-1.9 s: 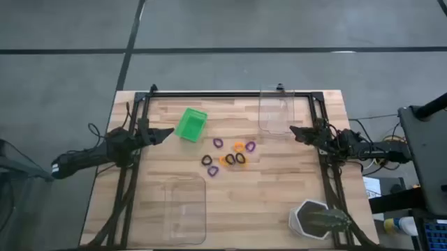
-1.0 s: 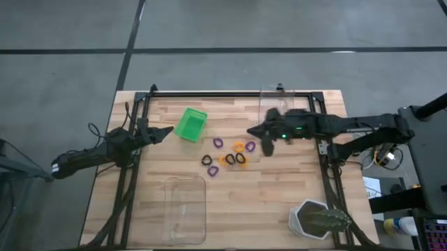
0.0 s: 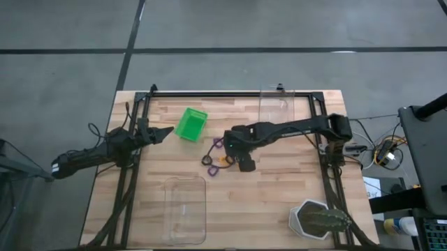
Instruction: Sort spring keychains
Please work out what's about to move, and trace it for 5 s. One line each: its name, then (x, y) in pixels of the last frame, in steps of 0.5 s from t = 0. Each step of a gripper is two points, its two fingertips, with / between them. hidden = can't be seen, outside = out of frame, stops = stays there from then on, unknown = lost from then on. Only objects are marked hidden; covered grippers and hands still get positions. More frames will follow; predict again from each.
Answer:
robot's right gripper: (237, 157)/(235, 149) (239, 159)/(237, 152) (239, 155)/(238, 149) (238, 155)/(238, 155) (239, 154)/(239, 154) (234, 150)/(234, 150) (226, 139)/(226, 138) (230, 132)/(230, 131) (243, 121)/(243, 120) (255, 109)/(255, 109) (272, 113)/(273, 113)

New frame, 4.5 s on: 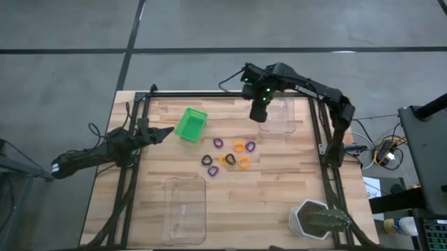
robot's right gripper: (255, 109)/(255, 109) (272, 113)/(273, 113) (272, 116)/(272, 116) (272, 116)/(272, 116) (270, 116)/(272, 114) (269, 114)/(272, 109) (263, 113)/(263, 113) (252, 120)/(252, 120) (240, 135)/(240, 135) (230, 149)/(230, 149) (227, 162)/(228, 157)

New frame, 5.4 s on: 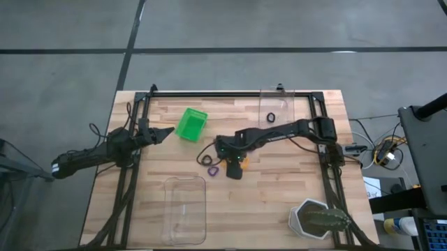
robot's right gripper: (229, 168)/(229, 161) (230, 168)/(231, 163) (229, 165)/(229, 164) (222, 158)/(222, 158) (223, 153)/(223, 153) (233, 147)/(233, 146) (245, 126)/(245, 126) (267, 114)/(268, 114) (272, 120)/(272, 120) (270, 122)/(271, 122) (268, 122)/(273, 119)

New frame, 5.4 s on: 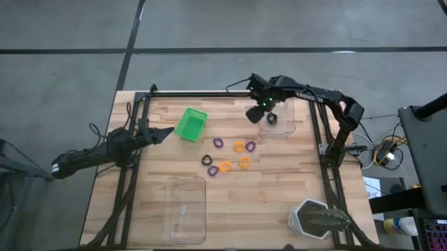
black spring keychain: (207, 160) (207, 160) (207, 160) (207, 160) (207, 160) (207, 160) (207, 160) (207, 160) (207, 160) (208, 159) (214, 155)
robot's left gripper: (175, 130)/(175, 130) (175, 129)/(175, 129) (175, 129)/(175, 129) (182, 130)/(183, 130) (192, 129)/(197, 133) (203, 138)/(207, 143) (210, 149)/(211, 157) (209, 150)/(210, 157) (209, 150)/(208, 158) (209, 152)/(209, 158) (213, 152)/(213, 152)
robot's right gripper: (256, 115)/(260, 112) (241, 124)/(244, 120) (233, 138)/(236, 134) (230, 148)/(232, 143) (230, 147)/(233, 142) (238, 137)/(240, 133) (242, 134)/(244, 130) stops

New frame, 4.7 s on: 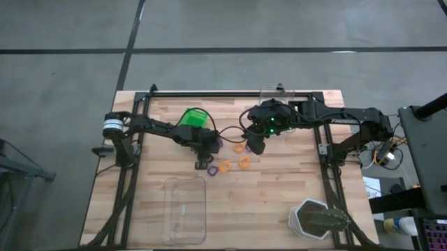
black spring keychain: (209, 158) (217, 152) (221, 141) (225, 130) (228, 124) (228, 124) (228, 123) (229, 122) (230, 121) (233, 119) (259, 109)
robot's left gripper: (209, 153)/(209, 155) (216, 148)/(216, 149) (223, 136)/(223, 136) (224, 122)/(224, 122) (225, 121)/(225, 121) (225, 120)/(225, 121) (225, 120)/(225, 120) (225, 119)/(225, 120) (224, 118)/(225, 118) (221, 115)/(223, 120) (220, 115)/(223, 121)
robot's right gripper: (241, 137)/(243, 133) (242, 136)/(243, 133) (246, 136)/(247, 133) (239, 134)/(242, 128) (233, 121)/(238, 115) (232, 122)/(237, 117) (230, 124)/(234, 118) (231, 123)/(233, 121) (232, 122)/(232, 122) (238, 118)/(238, 118) (263, 109)/(263, 108)

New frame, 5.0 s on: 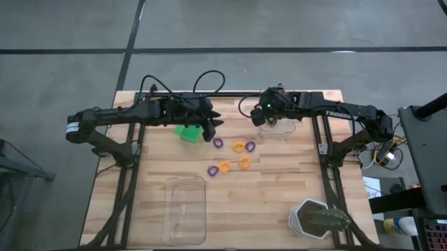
black spring keychain: (259, 109) hidden hidden (280, 120) (280, 120) hidden hidden (280, 120) stops
robot's right gripper: (263, 109)/(263, 108) (276, 109)/(276, 109) (279, 120)/(279, 119) (275, 118)/(279, 117) (258, 112)/(265, 109) (244, 125)/(248, 120) (241, 140)/(243, 135) (246, 154)/(247, 149) (245, 164)/(247, 159) (242, 168)/(243, 163) (245, 170)/(246, 165)

